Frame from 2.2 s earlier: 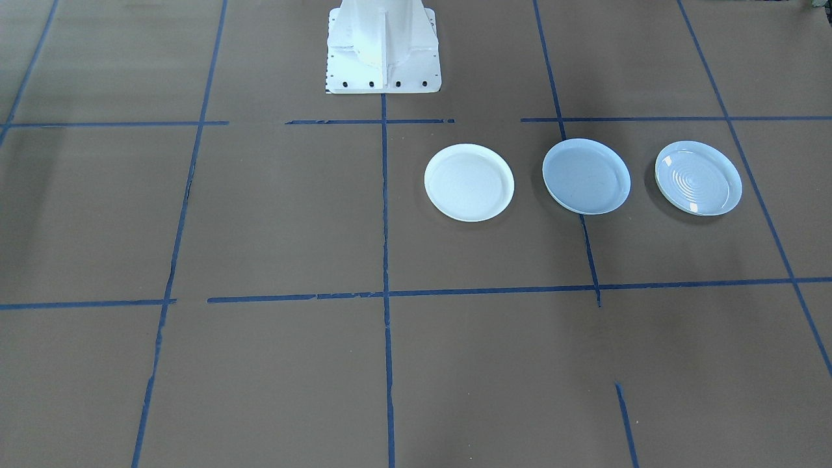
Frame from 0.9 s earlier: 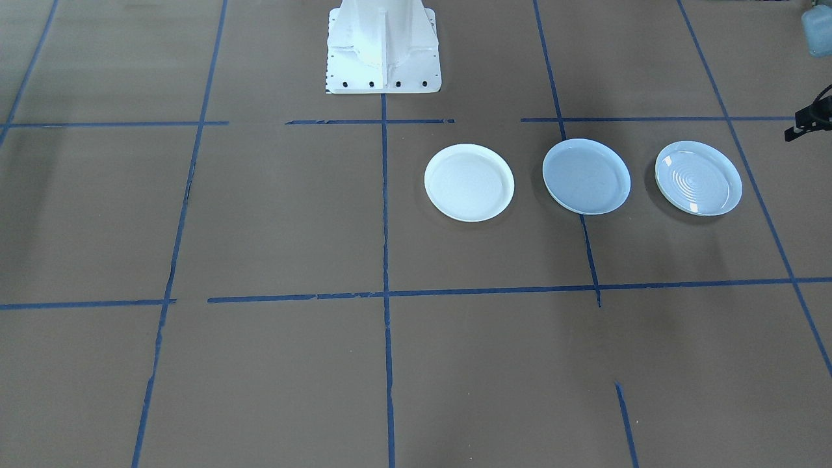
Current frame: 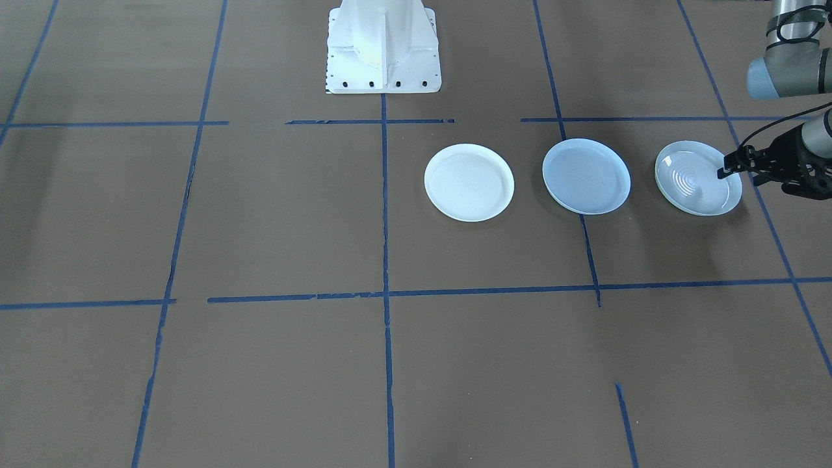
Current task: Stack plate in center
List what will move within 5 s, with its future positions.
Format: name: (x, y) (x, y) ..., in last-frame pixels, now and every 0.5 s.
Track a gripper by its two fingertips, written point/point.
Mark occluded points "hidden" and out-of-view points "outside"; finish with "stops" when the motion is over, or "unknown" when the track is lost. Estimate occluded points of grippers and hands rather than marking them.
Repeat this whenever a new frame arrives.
light blue plate: (698, 178) (698, 178) (697, 177) (691, 166) (676, 163) (652, 168) (624, 170) (594, 170) (591, 173) stops
black robot gripper: (719, 174)/(754, 182) (720, 175)/(739, 180) (722, 174)/(726, 177) (724, 164)/(727, 168) (714, 159)/(717, 163) (689, 160)/(693, 164) (660, 161)/(664, 165) (631, 162)/(635, 166) (616, 157)/(633, 161) (602, 152)/(633, 155) (557, 158)/(588, 158)

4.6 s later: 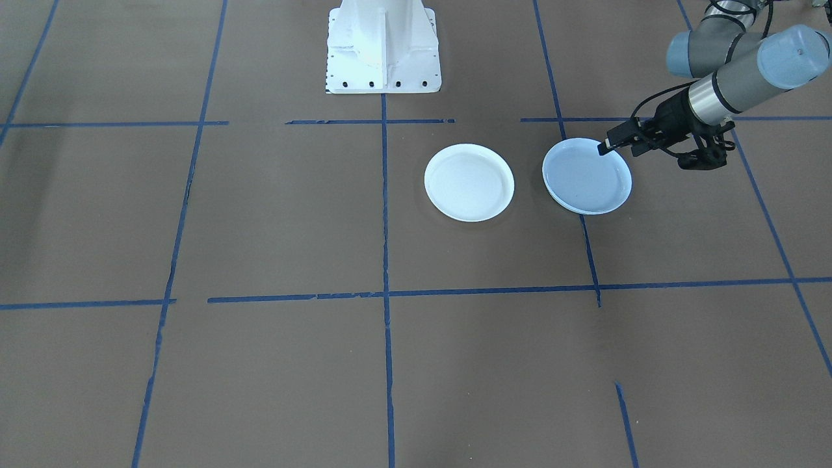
white plate: (469, 182) (469, 182) (468, 182) (464, 183) (468, 182) (502, 173) (535, 164) (566, 159) (585, 166) (603, 173) (602, 174)
black robot gripper: (599, 151)/(633, 153) (545, 160)/(575, 159) (509, 166)/(532, 163) (503, 165)/(515, 166) (505, 163)/(509, 166) (541, 156)/(545, 160) (578, 150)/(582, 154) (610, 147)/(614, 151) (629, 156)/(632, 159) (646, 164)/(650, 166) (644, 164)/(648, 168)

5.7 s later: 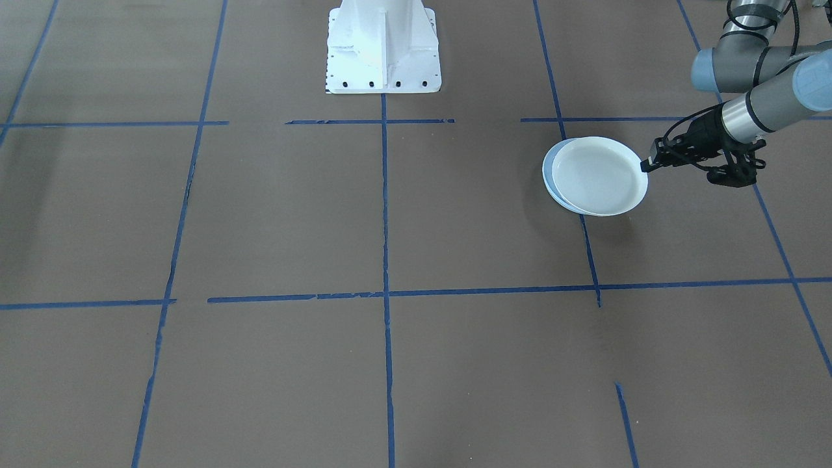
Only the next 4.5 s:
black robot gripper: (641, 165)/(646, 169) (647, 162)/(664, 169) (653, 159)/(682, 170) (671, 161)/(709, 174) (707, 172)/(751, 185) outside outside outside outside outside

